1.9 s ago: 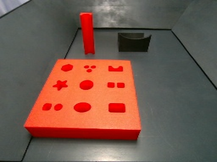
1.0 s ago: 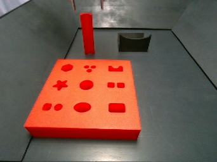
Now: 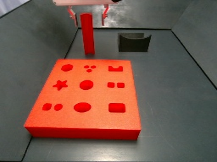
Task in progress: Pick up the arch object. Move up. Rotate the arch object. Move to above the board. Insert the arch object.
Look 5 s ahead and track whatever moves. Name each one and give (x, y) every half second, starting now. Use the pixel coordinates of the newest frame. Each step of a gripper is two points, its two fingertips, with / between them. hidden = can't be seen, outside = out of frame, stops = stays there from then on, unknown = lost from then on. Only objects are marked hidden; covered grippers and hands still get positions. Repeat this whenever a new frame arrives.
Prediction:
red arch peg: (88, 33) (88, 33) (88, 33) (88, 33) (89, 29) (92, 16) (95, 8) stops
gripper: (102, 25)/(79, 26) (101, 26)/(78, 28) (95, 26)/(85, 27) (93, 26)/(83, 27) (95, 22)/(84, 23) (96, 6)/(85, 7) outside outside outside outside outside

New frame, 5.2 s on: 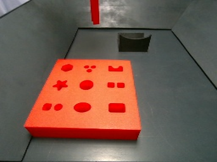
red arch peg: (95, 7) (94, 7) (94, 7) (94, 7) (94, 7) (95, 7) (94, 14) (94, 22) (94, 28) stops
gripper: outside outside outside outside outside outside outside (89, 13)/(99, 13) (90, 23)/(100, 23) (90, 23)/(100, 23) (85, 21)/(107, 21)

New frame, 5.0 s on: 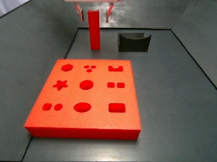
gripper: (85, 21)/(107, 21) (83, 5)/(106, 4) (82, 3)/(105, 2) (83, 4)/(104, 1) (86, 5)/(101, 0) (90, 6)/outside (94, 6)/outside (99, 5)/(90, 0) (102, 5)/(86, 1) (105, 4)/(84, 2) (106, 3)/(82, 3)

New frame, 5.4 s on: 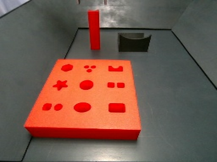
red arch peg: (94, 30) (94, 30) (91, 26) (84, 14) (78, 6) (80, 4) (84, 3) (95, 5) (102, 7) (112, 21) (118, 35)
gripper: (105, 5)/(82, 5) (105, 20)/(83, 20) (97, 21)/(87, 20) (90, 5)/(80, 4) outside outside outside outside outside (126, 4)/(109, 3) (128, 29)/(113, 28)

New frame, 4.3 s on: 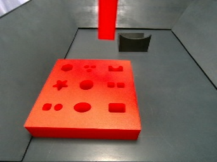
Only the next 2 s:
red arch peg: (108, 14) (119, 31) (118, 41) (118, 42) (122, 55)
gripper: outside (129, 23)/(113, 22) (127, 34)/(112, 33) (128, 36)/(113, 35) (130, 52)/(117, 51)

